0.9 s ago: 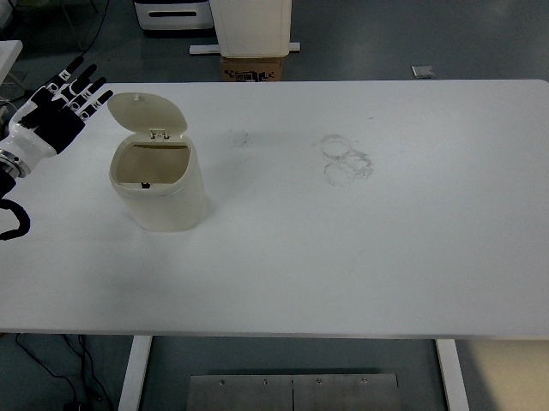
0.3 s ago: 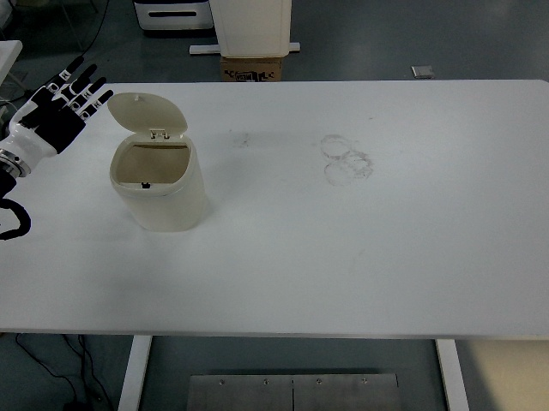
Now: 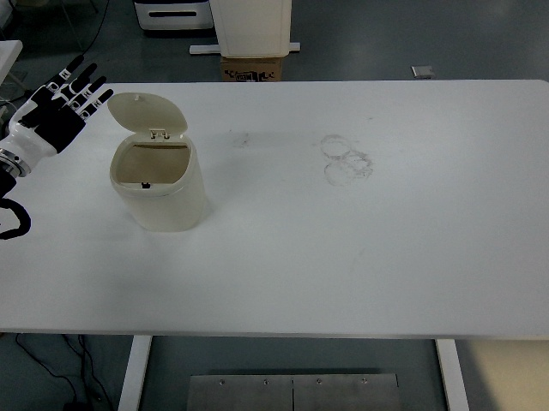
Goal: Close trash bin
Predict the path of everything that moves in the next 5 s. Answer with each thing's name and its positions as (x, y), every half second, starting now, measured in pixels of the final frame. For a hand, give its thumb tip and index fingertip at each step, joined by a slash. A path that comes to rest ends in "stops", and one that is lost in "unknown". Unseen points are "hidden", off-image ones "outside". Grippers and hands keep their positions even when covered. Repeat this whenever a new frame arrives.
cream trash bin lid: (148, 114) (148, 114) (148, 114) (148, 114) (148, 114) (148, 114) (148, 114) (148, 114) (148, 119) (150, 136) (152, 155)
black and white robot hand: (89, 80)/(82, 57) (87, 44)/(74, 32) (94, 54)/(89, 19) (97, 97)/(103, 41) (97, 124)/(110, 63) (116, 120)/(130, 56) (137, 111)/(155, 45) (140, 124)/(163, 55) (142, 141)/(168, 73) (150, 172)/(179, 107) (154, 193)/(185, 130)

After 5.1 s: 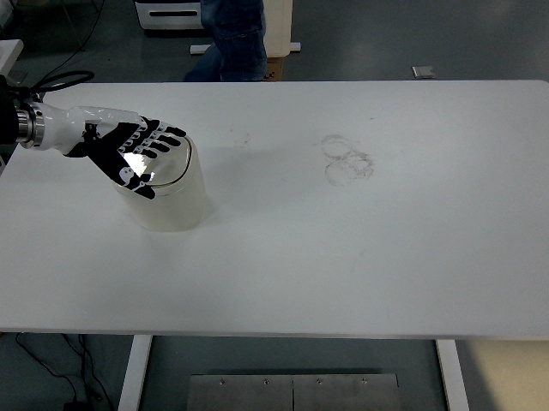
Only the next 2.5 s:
black and white robot hand: (154, 197)/(186, 134) (154, 200)/(184, 138) (160, 155)/(187, 91) (160, 80)/(171, 24) (108, 49)/(97, 15) (91, 63)/(70, 39)

